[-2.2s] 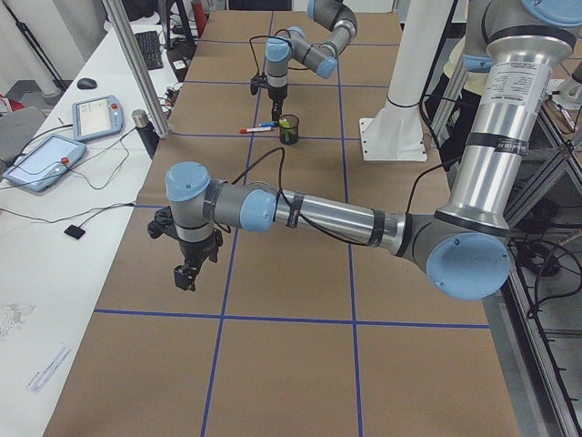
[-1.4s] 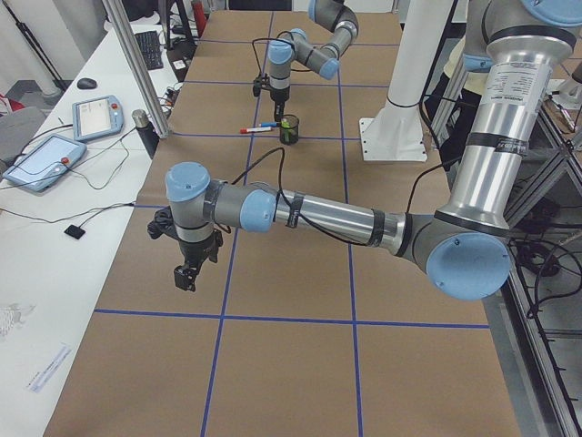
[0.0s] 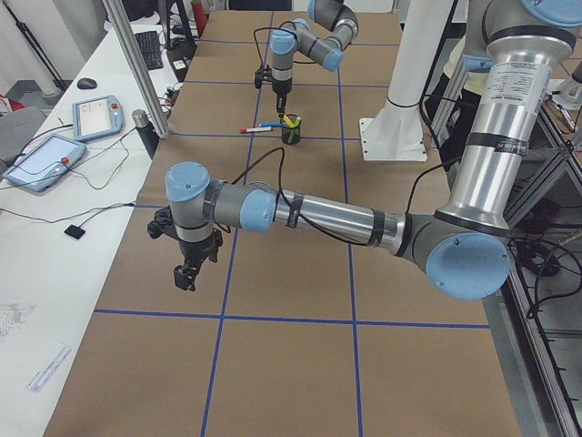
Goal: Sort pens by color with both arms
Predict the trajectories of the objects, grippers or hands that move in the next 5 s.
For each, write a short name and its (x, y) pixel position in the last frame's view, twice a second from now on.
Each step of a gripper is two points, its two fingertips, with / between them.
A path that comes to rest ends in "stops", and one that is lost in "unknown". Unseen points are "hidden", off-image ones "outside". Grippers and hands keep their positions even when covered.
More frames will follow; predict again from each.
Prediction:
yellow highlighter pen: (291, 125) (279, 107) (274, 109) (270, 112) (271, 117) (271, 122) (272, 127) (272, 130) (271, 132) stops
robot's left gripper: (192, 289)/(212, 263) (192, 289)/(213, 263) (193, 291)/(214, 265) (194, 291)/(214, 265) (195, 292)/(215, 266) (195, 291)/(215, 265) (195, 291)/(215, 265) (191, 277)/(209, 251) (209, 210)/(219, 187) (245, 155)/(247, 136) (282, 124)/(277, 110)
robot's right gripper: (282, 119)/(282, 116) (271, 100)/(271, 97) (260, 97)/(261, 94) (260, 108)/(261, 105) (268, 121)/(268, 118) (270, 124)/(270, 121) (270, 124)/(270, 121) (267, 123)/(268, 109) (268, 95)/(268, 83) (271, 65)/(269, 54) (276, 42)/(271, 31)

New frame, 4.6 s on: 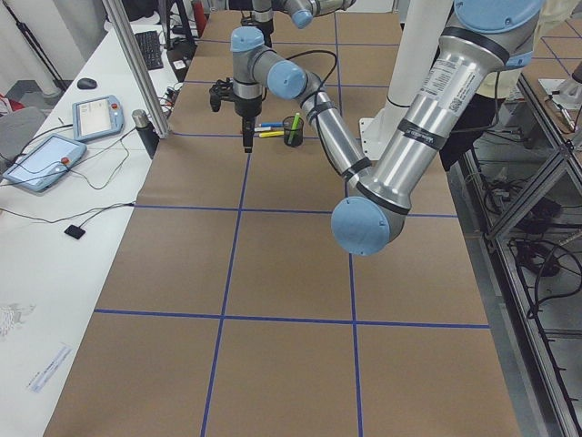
green highlighter pen: (294, 128) (294, 128) (294, 128) (294, 128) (294, 128) (294, 128) (294, 128) (293, 128) (286, 118) (277, 107) (265, 104)
robot's left gripper: (249, 152)/(251, 133) (285, 122)/(280, 108) (294, 109)/(284, 98) (302, 115)/(292, 106) (302, 119)/(295, 112) (300, 121)/(295, 115) (300, 121)/(296, 117) (299, 120)/(297, 118) (300, 110)/(298, 108) (297, 92)/(296, 90) (270, 94)/(269, 92)
robot's right gripper: (272, 62)/(269, 51) (277, 40)/(271, 30) (280, 34)/(274, 24) stops

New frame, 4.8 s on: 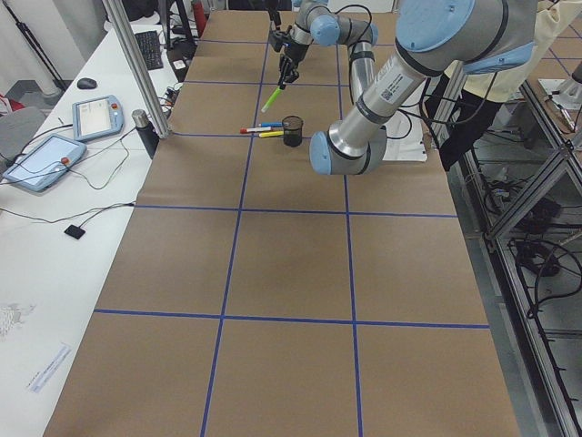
green highlighter pen: (271, 99) (255, 113) (241, 127) (249, 134) (257, 141) stops
robot's left gripper: (281, 91)/(279, 88) (256, 104)/(255, 101) (252, 122)/(250, 119) (260, 126)/(259, 124) (265, 133)/(261, 123) (271, 130)/(269, 116) (259, 130)/(260, 117) (220, 157)/(227, 143) (179, 200)/(194, 182) (163, 255)/(183, 229) (164, 319)/(184, 288)
robot's right gripper: (280, 32)/(274, 22) (280, 32)/(275, 22) (280, 32)/(275, 22) (280, 32)/(275, 22) (280, 32)/(274, 22) (278, 28)/(273, 18) (275, 18)/(270, 8) (274, 10)/(270, 0) (273, 5)/outside stops

